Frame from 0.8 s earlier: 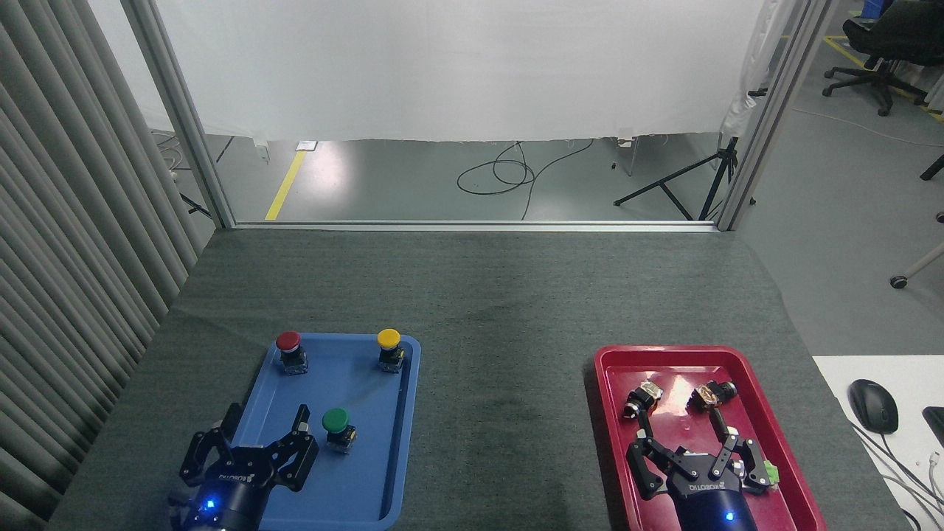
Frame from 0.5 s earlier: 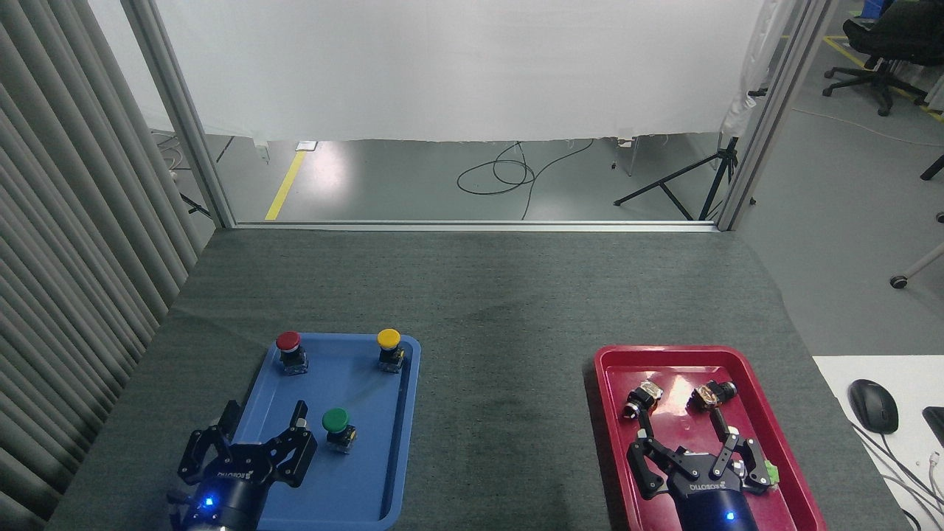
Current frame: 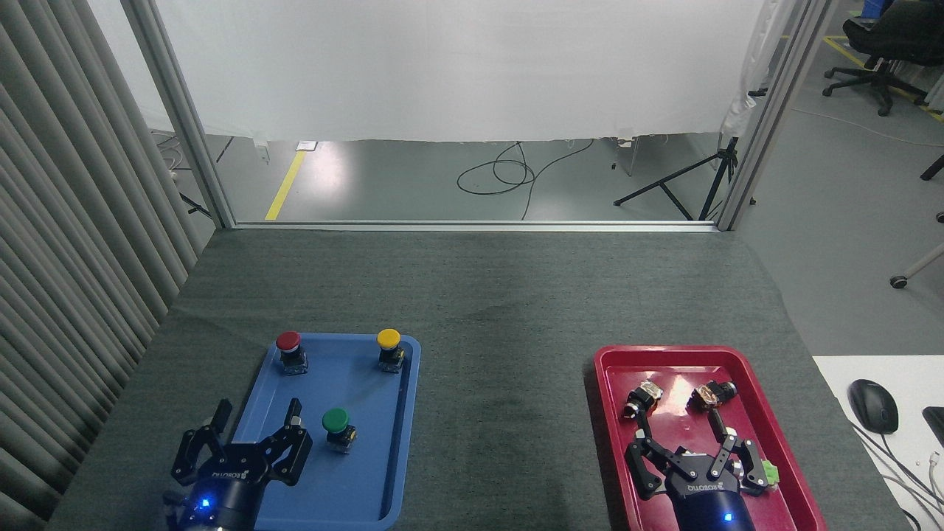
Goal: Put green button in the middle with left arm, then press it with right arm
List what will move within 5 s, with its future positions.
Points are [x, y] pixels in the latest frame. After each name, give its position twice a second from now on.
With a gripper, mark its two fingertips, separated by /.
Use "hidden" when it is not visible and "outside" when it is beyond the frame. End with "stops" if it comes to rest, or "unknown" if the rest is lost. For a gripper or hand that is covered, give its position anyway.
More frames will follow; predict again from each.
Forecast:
green push button: [338, 429] [338, 429] [338, 429] [338, 429] [338, 429] [338, 429] [339, 429] [408, 405] [483, 386] [497, 411] [499, 423]
robot's left gripper: [227, 398]/[291, 395] [228, 386]/[292, 384] [228, 388]/[292, 387] [232, 384]/[295, 384] [276, 407]/[338, 416] [309, 434]/[364, 445] [324, 418]/[357, 423] [355, 406]/[355, 406] [500, 369]/[500, 369] [508, 404]/[513, 407] [495, 389]/[544, 420]
robot's right gripper: [709, 410]/[643, 413] [709, 409]/[643, 412] [707, 407]/[641, 410] [700, 407]/[635, 410] [693, 408]/[628, 411] [676, 420]/[612, 423] [663, 413]/[600, 416] [671, 412]/[607, 416] [685, 412]/[621, 416] stops

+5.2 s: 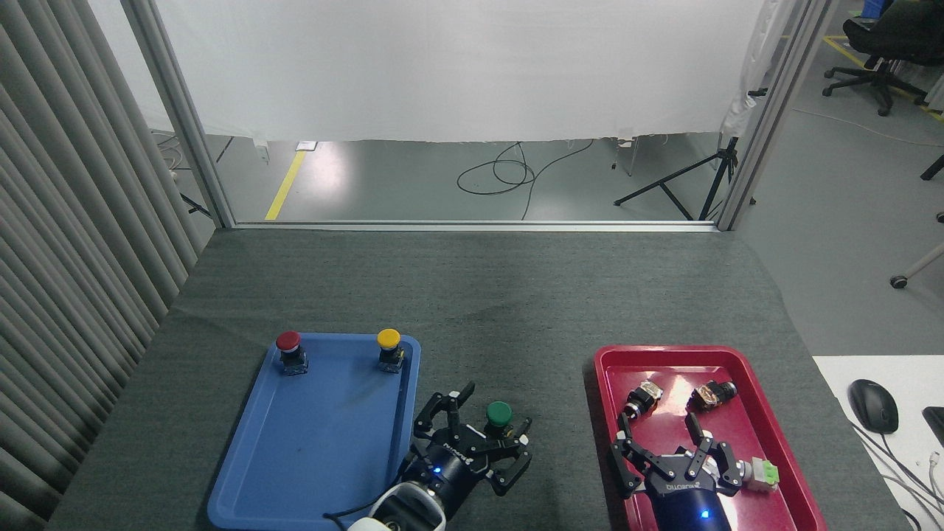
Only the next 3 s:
robot's left gripper: [473, 379]/[526, 410] [221, 375]/[286, 377] [211, 390]/[274, 388] [209, 387]/[273, 384] [215, 378]/[278, 378] [164, 400]/[222, 383] [157, 388]/[215, 371]
robot's right gripper: [682, 412]/[624, 414] [557, 391]/[556, 392] [498, 393]/[498, 393] [497, 407]/[497, 407] [553, 348]/[497, 359] [666, 378]/[602, 383] [681, 386]/[616, 389]

